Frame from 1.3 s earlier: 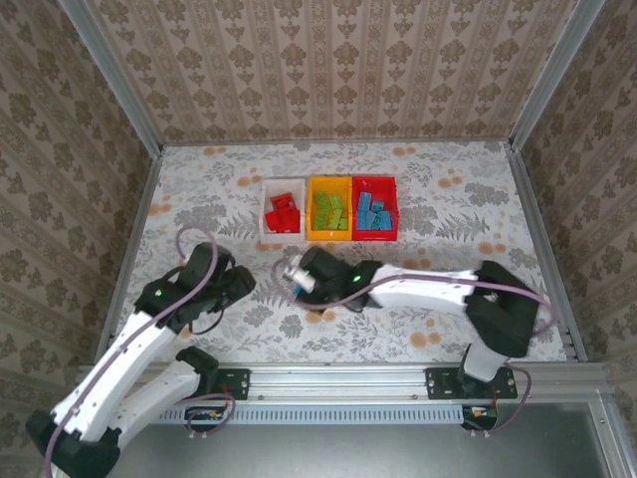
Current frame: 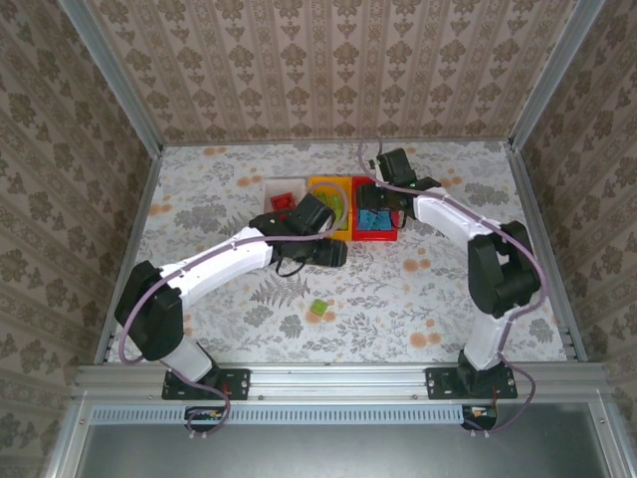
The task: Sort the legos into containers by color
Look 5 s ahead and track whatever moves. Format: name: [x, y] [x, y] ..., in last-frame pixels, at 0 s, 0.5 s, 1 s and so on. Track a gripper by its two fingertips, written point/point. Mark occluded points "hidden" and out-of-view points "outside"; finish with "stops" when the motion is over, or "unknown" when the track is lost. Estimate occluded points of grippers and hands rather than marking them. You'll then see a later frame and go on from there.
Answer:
green lego brick: [318, 307] hidden hidden hidden hidden hidden [330, 201] stops
robot's left gripper: [316, 254]/[340, 257] [310, 299]/[335, 311] [313, 307]/[325, 313] [321, 274]/[331, 277] [325, 200]/[334, 200] [323, 200]/[342, 200] [272, 191]/[308, 185] [170, 258]/[209, 249] [183, 246]/[218, 242] [185, 236]/[219, 232] [184, 232]/[218, 228]
robot's right gripper: [361, 198]/[380, 196] [361, 253]/[383, 245] [368, 268]/[388, 262] [367, 265]/[387, 258] [358, 230]/[379, 224] [361, 232]/[383, 226] [383, 224]/[420, 219] [450, 245]/[489, 254] [437, 228]/[473, 234] [435, 224]/[469, 228] [434, 221]/[468, 225]

